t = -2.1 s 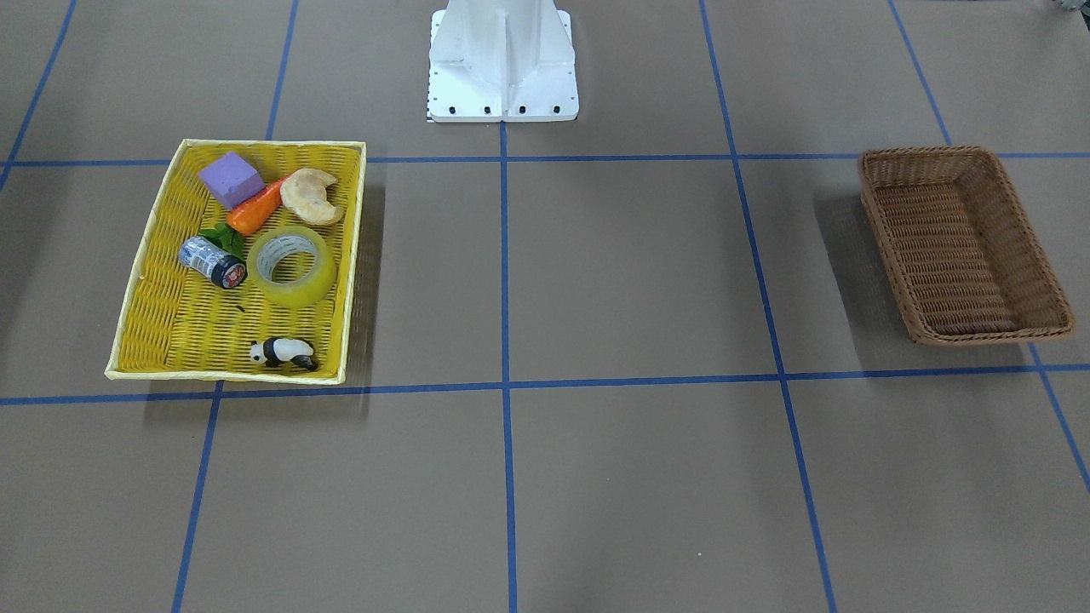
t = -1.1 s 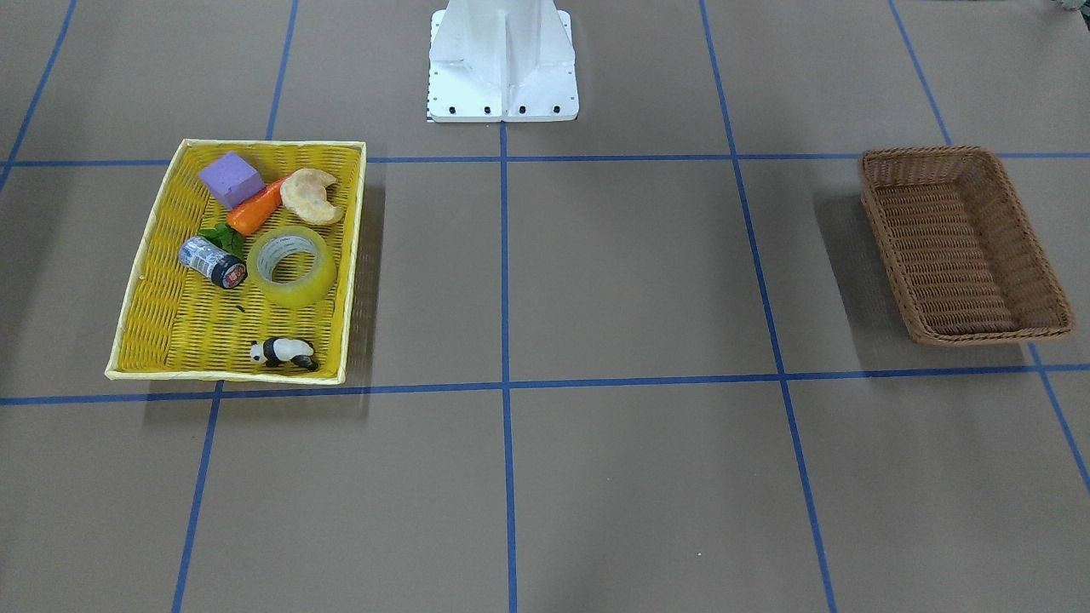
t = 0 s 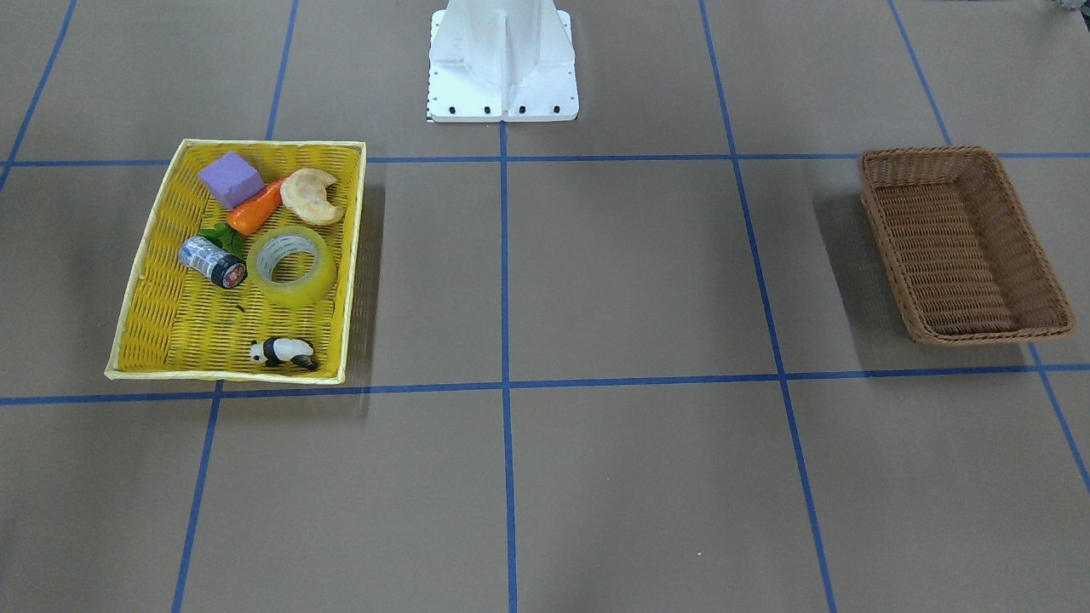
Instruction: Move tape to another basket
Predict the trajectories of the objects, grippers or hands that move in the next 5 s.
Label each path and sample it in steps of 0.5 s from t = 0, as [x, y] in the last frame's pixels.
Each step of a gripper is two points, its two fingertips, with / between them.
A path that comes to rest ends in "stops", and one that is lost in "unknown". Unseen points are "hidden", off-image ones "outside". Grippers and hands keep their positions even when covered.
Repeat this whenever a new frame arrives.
yellow tape roll: [291, 266] [291, 266] [291, 266] [291, 266] [291, 266] [291, 266] [282, 266] [290, 272] [342, 271] [430, 250] [517, 228]
robot's left gripper: outside outside outside outside outside outside outside outside outside outside [1068, 296]/[1001, 253]
robot's right gripper: outside [133, 264]/[63, 311] [249, 256]/[188, 293] [281, 261]/[224, 292] [283, 269]/[234, 296] [270, 280]/[257, 287] [259, 279]/[245, 287] [250, 290]/[234, 298] [313, 292]/[297, 300] [439, 266]/[423, 274] [524, 245]/[509, 252]

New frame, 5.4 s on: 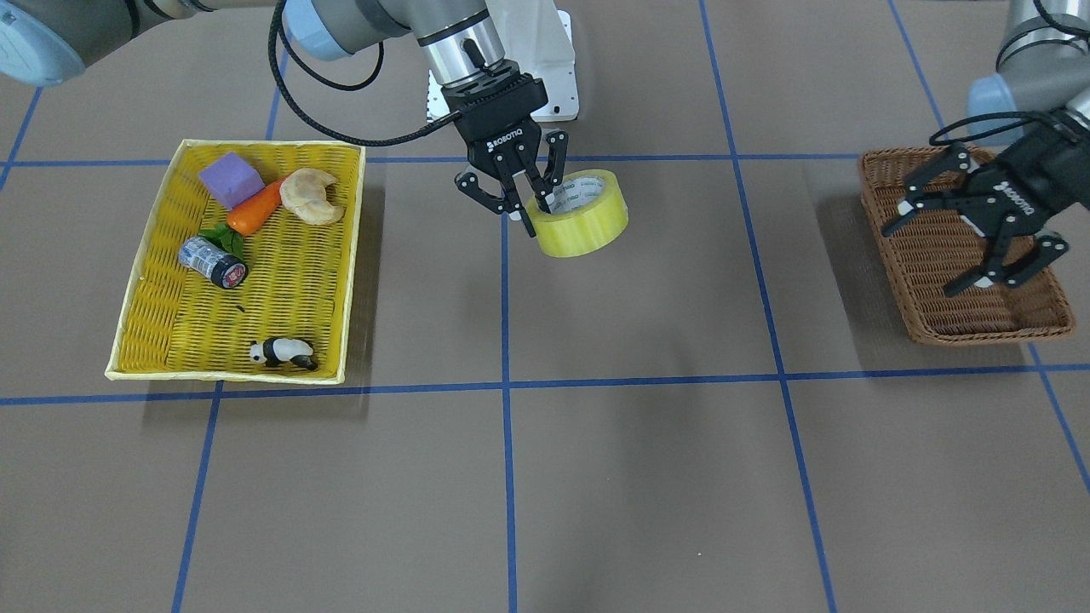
yellow tape roll: [579, 213] [592, 209] [603, 205] [609, 202] [615, 198] [620, 196] [622, 197] [633, 202] [673, 219] [713, 236] [813, 221]
robot's left gripper: [947, 289]/[886, 235] [795, 259]/[752, 197] [717, 237]/[681, 172] [679, 221]/[644, 156] [671, 220]/[636, 155] [660, 214]/[632, 162] [653, 209]/[632, 172] [657, 216]/[635, 180] [675, 227]/[652, 193] [745, 245]/[720, 216] [841, 234]/[819, 210]
robot's right gripper: [549, 229]/[535, 236] [566, 227]/[552, 235] [578, 219]/[564, 227] [586, 215]/[571, 223] [591, 211]/[576, 220] [594, 209]/[579, 217] [609, 191]/[573, 215] [608, 161]/[545, 204] [584, 173]/[519, 213] [476, 262]/[407, 288] [313, 347]/[232, 364]

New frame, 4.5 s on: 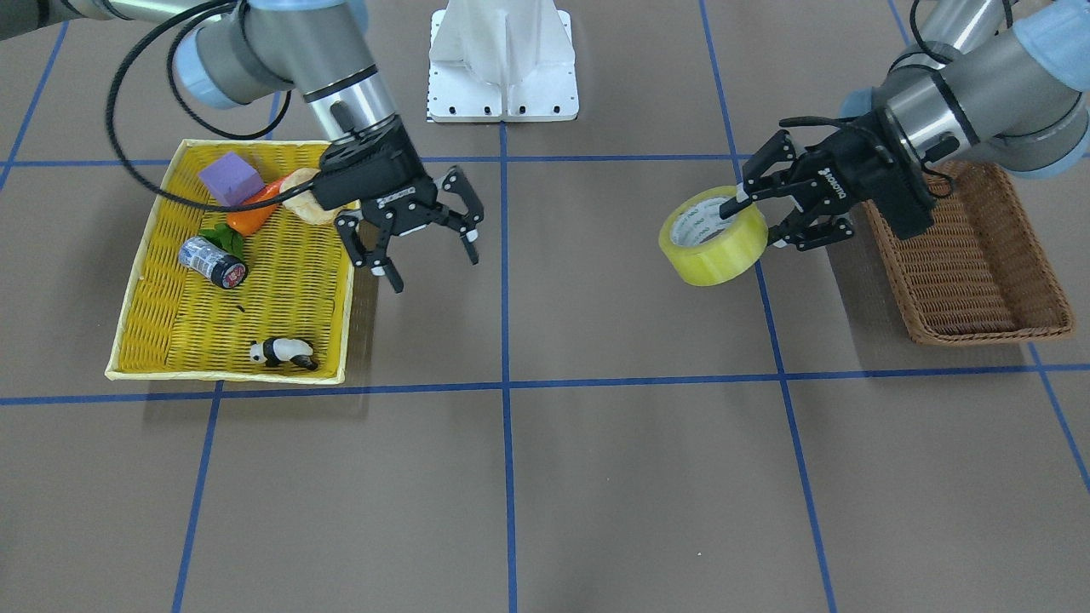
yellow tape roll: [714, 237] [815, 221] [913, 206] [936, 204] [958, 202] [969, 205] [967, 214] [966, 223] stops
robot's left gripper: [747, 246]/[722, 216] [843, 234]/[821, 209] [943, 207]/[928, 191] [983, 195]/[972, 181] [991, 197]/[982, 185] [994, 203]/[984, 193] [1007, 213]/[990, 195] [1021, 232]/[1004, 213] outside/[1081, 246] outside outside
robot's right gripper: [473, 264]/[404, 290] [310, 349]/[228, 366] [106, 373]/[9, 400] outside outside outside stops

